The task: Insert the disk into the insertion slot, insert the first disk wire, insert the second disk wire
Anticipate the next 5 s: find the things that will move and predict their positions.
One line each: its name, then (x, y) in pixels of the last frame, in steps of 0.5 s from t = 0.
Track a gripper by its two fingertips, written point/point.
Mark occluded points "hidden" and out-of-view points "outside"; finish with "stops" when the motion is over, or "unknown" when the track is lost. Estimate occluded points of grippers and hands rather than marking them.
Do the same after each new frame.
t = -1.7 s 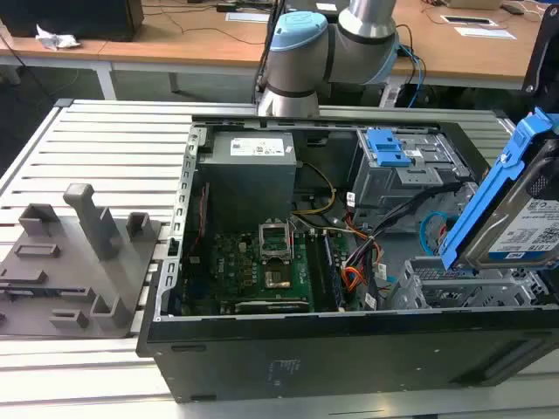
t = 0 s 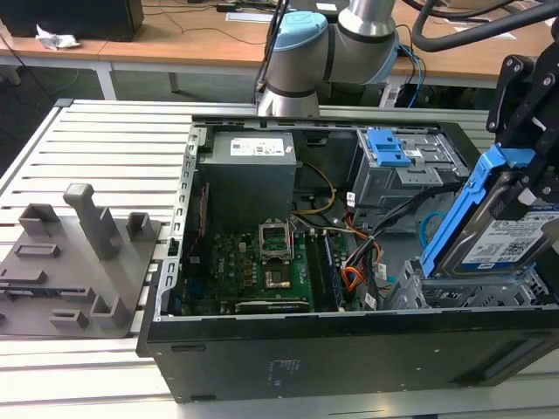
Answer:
hard disk in blue caddy: (499, 217) (494, 219) (488, 222) (482, 229) (475, 239) (468, 252) (461, 267) (454, 282) (448, 293) stops
gripper: (487, 188)/(502, 211) (482, 188)/(497, 211) (479, 189)/(493, 211) (472, 197)/(485, 219) (462, 212)/(474, 233) (458, 218)/(469, 240) (457, 215)/(471, 242) (457, 216)/(470, 242) (463, 229)/(463, 229) (478, 231)/(478, 231) (477, 240)/(477, 240)

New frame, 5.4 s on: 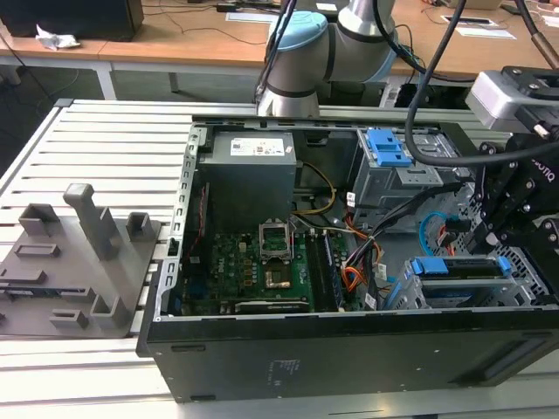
gripper: (475, 247)/(475, 247) (475, 248)/(475, 248) (475, 248)/(475, 248) (474, 245)/(477, 251) (480, 242)/(486, 253) (491, 230)/(497, 240) (480, 213)/(485, 222) (473, 213)/(479, 221) (467, 214)/(472, 222) (460, 217)/(466, 226) (460, 218)/(465, 226)

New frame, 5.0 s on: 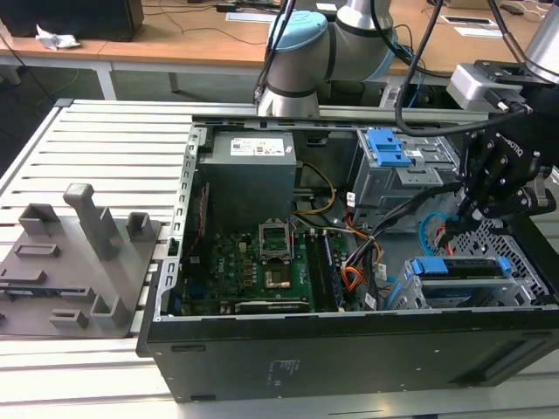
red and orange power wire: (445, 241) (445, 241) (446, 242) (449, 244) (456, 246) (459, 247) stops
gripper: (460, 218)/(465, 226) (462, 220)/(464, 224) (465, 219)/(467, 223) (472, 233)/(475, 237) (482, 240)/(484, 244) (487, 246)/(490, 250) stops

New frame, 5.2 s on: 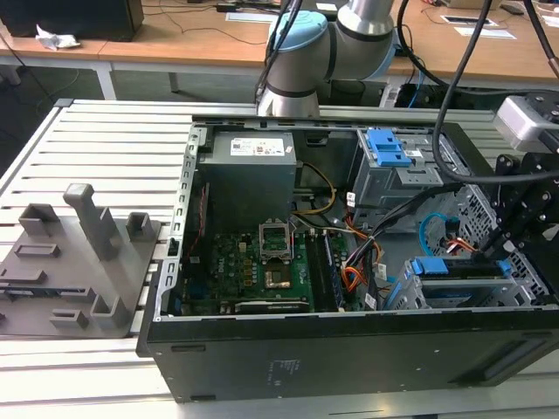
gripper: (490, 248)/(493, 252) (489, 248)/(491, 252) (488, 250)/(490, 254) (488, 252)/(490, 257) (487, 249)/(493, 259) (485, 249)/(485, 249) (481, 257)/(481, 257) (486, 251)/(486, 251) (488, 245)/(488, 245) (472, 245)/(472, 246) (471, 245)/(471, 246)

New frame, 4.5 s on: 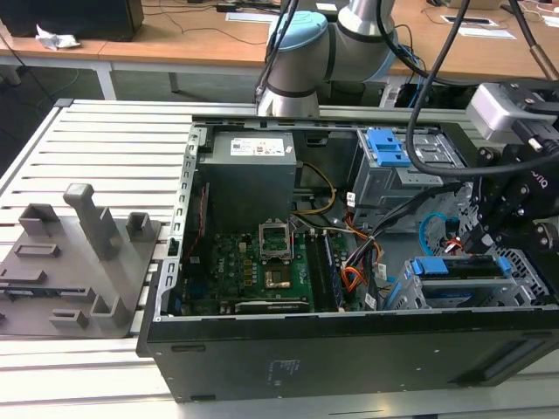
gripper: (472, 245)/(472, 246) (471, 245)/(471, 246) (471, 245)/(471, 246) (469, 243)/(472, 249) (469, 235)/(479, 255) (482, 232)/(493, 252) (486, 225)/(497, 244) (475, 212)/(486, 230) (466, 209)/(476, 227) (457, 211)/(468, 229) (451, 212)/(461, 231)

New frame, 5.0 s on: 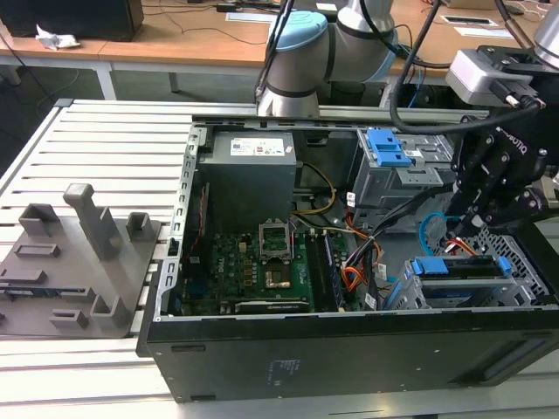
blue SATA data wire: (436, 230) (436, 230) (436, 232) (438, 236) (439, 239) stops
gripper: (451, 212)/(461, 231) (445, 214)/(456, 233) (449, 222)/(452, 226) (459, 241)/(462, 246) (458, 249)/(461, 253) stops

